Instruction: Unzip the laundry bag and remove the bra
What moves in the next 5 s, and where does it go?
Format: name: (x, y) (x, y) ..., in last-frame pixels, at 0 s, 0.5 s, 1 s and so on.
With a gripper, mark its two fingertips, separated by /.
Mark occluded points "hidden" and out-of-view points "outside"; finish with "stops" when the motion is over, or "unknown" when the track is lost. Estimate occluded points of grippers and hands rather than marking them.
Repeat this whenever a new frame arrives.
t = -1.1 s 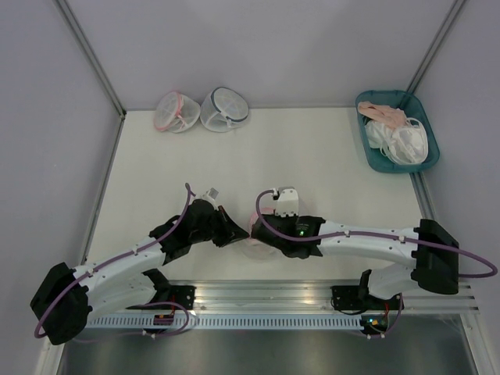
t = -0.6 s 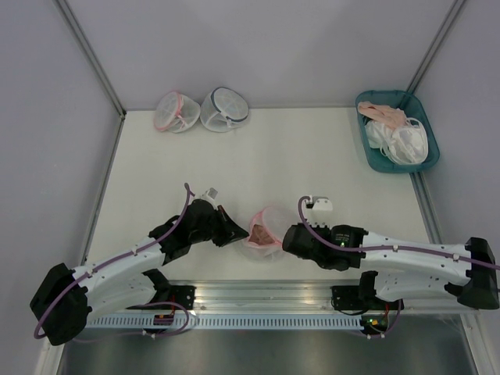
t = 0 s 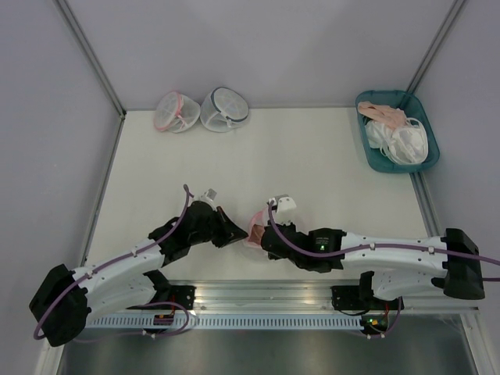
white mesh laundry bag with pink trim: (264, 233) (266, 235) (275, 234) (273, 236) (267, 234) (267, 224) (269, 220) stops
peach-pink bra: (262, 235) (260, 237) hidden hidden (271, 224) (274, 212) (276, 208) (277, 208) (277, 209) (278, 209) (288, 196)
robot's left gripper: (247, 234)/(247, 234) (244, 238)/(244, 238) (244, 239)/(244, 239) (244, 240)/(244, 240) (244, 241)/(244, 241) (245, 242)/(245, 242) (235, 231)/(244, 223) (236, 225)/(241, 222) (240, 217)/(242, 217) (239, 215)/(239, 215) (233, 227)/(233, 227)
robot's right gripper: (267, 241)/(267, 241) (252, 243)/(258, 241) (251, 253)/(267, 247) (260, 250)/(260, 250) (269, 227)/(269, 227) (267, 205)/(267, 205) (273, 202)/(273, 202) (272, 203)/(272, 203) (271, 206)/(271, 206) (274, 203)/(274, 203) (297, 180)/(297, 180)

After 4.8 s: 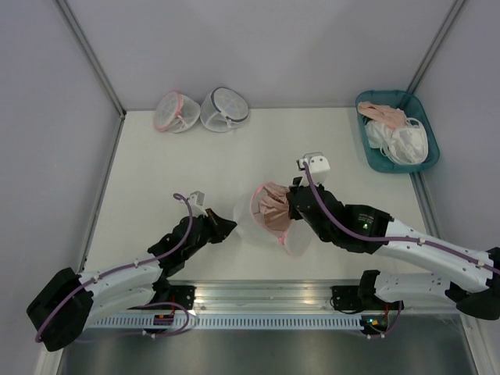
peach-pink bra: (279, 206) (309, 172) (332, 148) (353, 117) (382, 96) (418, 57) (403, 99) (386, 118) (387, 116) (390, 112) (391, 111)
robot's left gripper: (235, 222)/(235, 222) (232, 227)/(232, 227) (221, 233)/(238, 226) (216, 228)/(232, 222) (212, 227)/(228, 221) (213, 224)/(230, 217) (214, 225)/(233, 217) (215, 224)/(233, 216) (213, 223)/(229, 216) (203, 206)/(218, 205) (194, 211)/(208, 210)
robot's right gripper: (289, 193)/(289, 193) (317, 150)/(317, 150) (347, 100)/(347, 100) (368, 82)/(368, 82) (418, 43)/(418, 43) (468, 5)/(468, 5) (446, 33)/(446, 33) (394, 107)/(394, 107) (378, 96)/(398, 110) (319, 141)/(343, 143) (304, 219)/(322, 219)

